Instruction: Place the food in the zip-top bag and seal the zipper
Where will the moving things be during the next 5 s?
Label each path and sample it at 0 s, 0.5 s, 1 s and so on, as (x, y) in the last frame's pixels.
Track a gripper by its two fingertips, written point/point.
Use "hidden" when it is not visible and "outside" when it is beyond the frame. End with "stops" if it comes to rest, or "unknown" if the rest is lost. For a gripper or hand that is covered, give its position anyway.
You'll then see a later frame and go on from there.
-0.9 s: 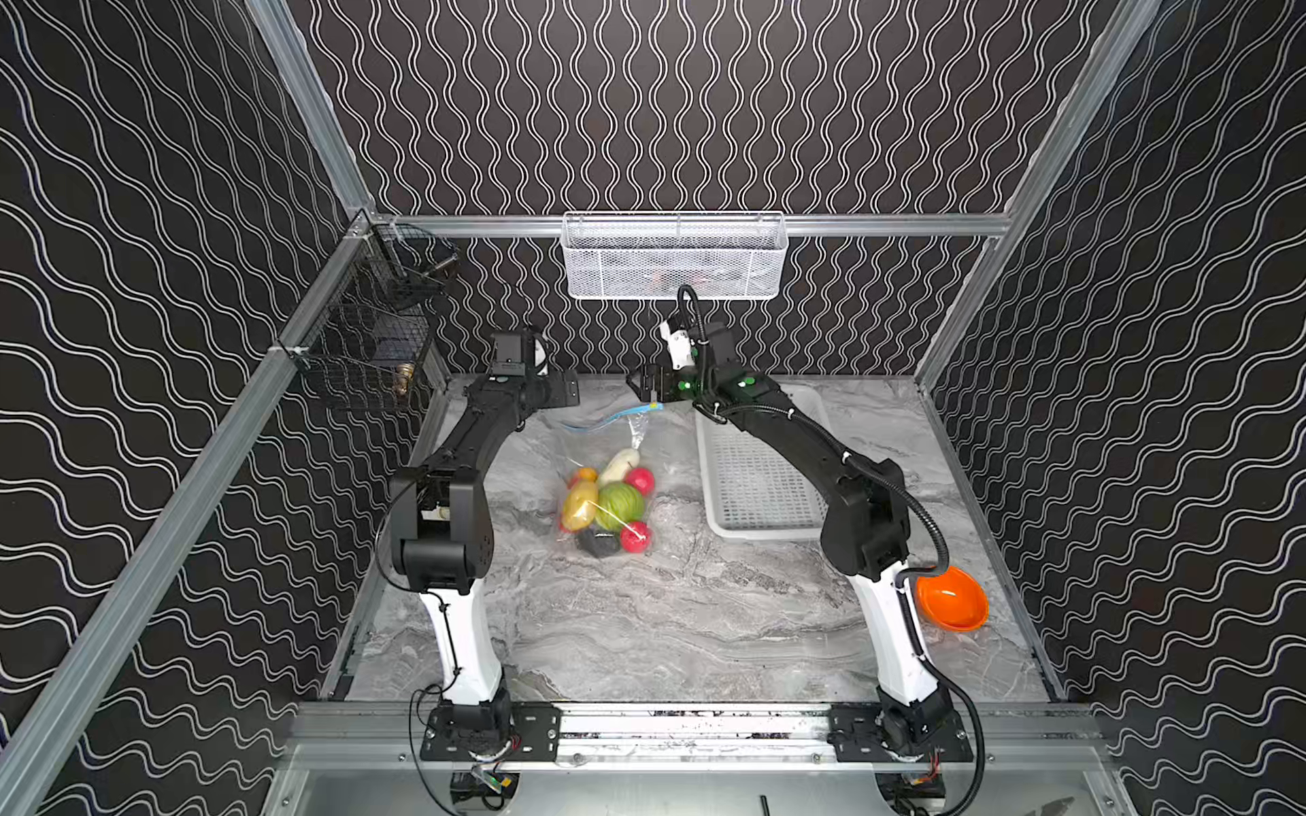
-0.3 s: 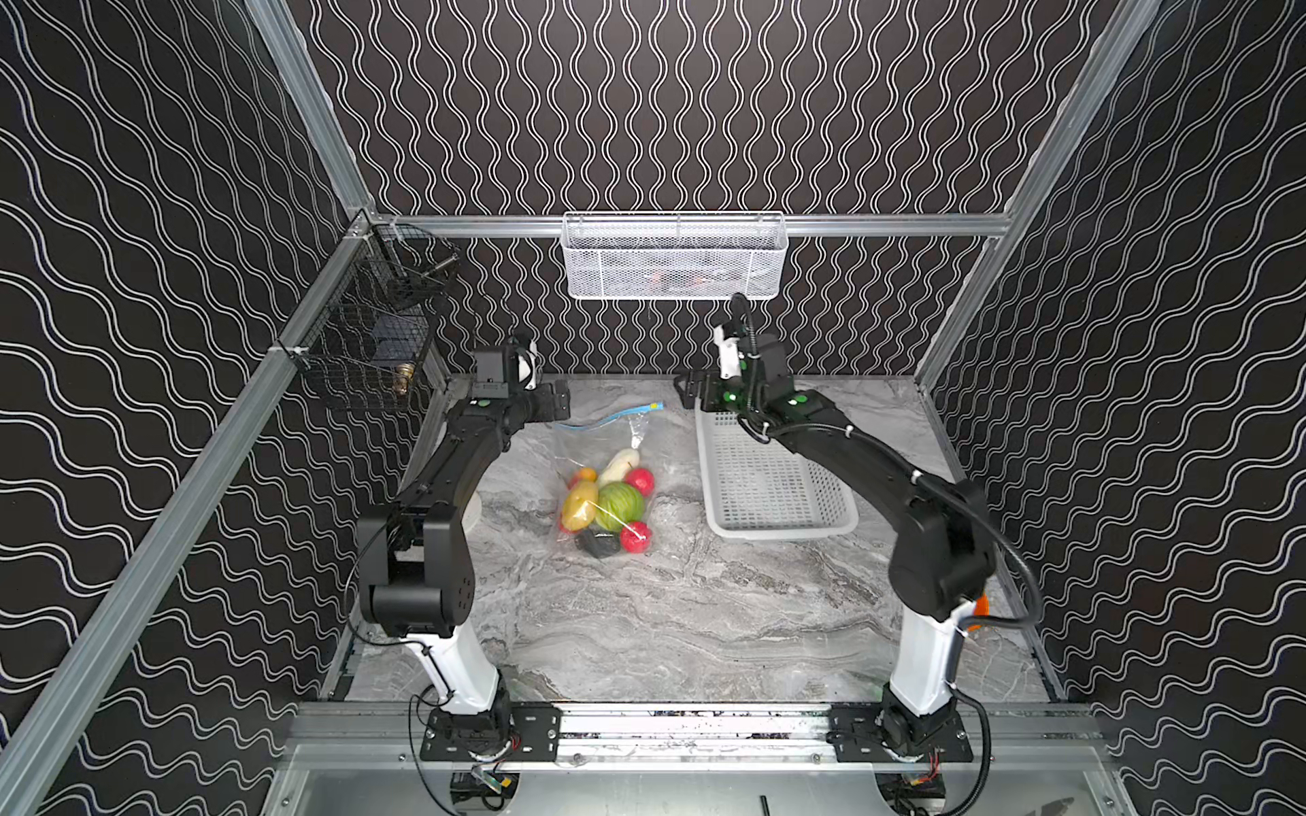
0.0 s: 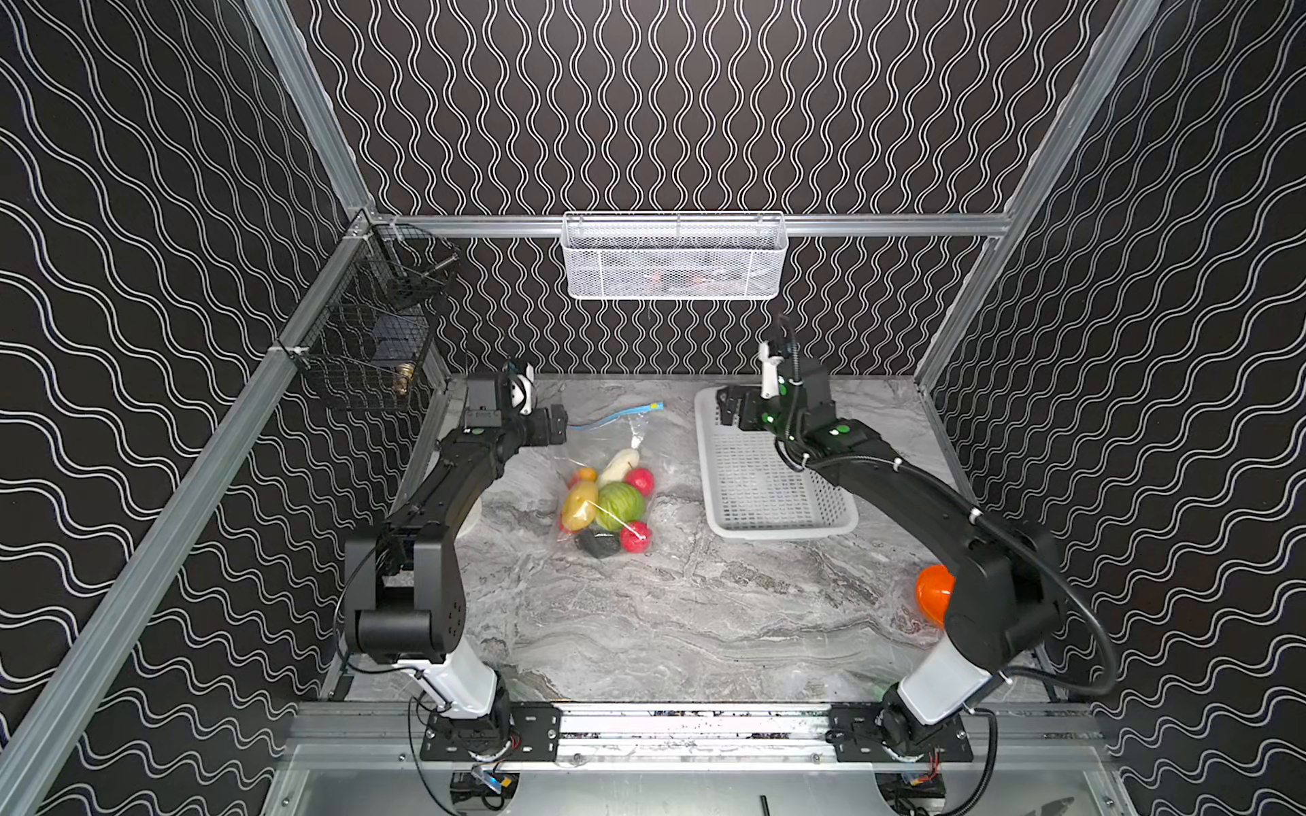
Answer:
left gripper: (565, 437)/(565, 414) (557, 473)/(558, 447) (550, 504)/(552, 475) (549, 529)/(549, 495) (551, 535)/(549, 498) (551, 532)/(547, 493) (554, 526)/(551, 489) stops
right gripper: (722, 422)/(718, 398) (778, 462)/(784, 432) (823, 501)/(839, 466) (838, 527)/(858, 494) (841, 528)/(865, 493) (844, 517)/(865, 481) (846, 509)/(863, 473) stops

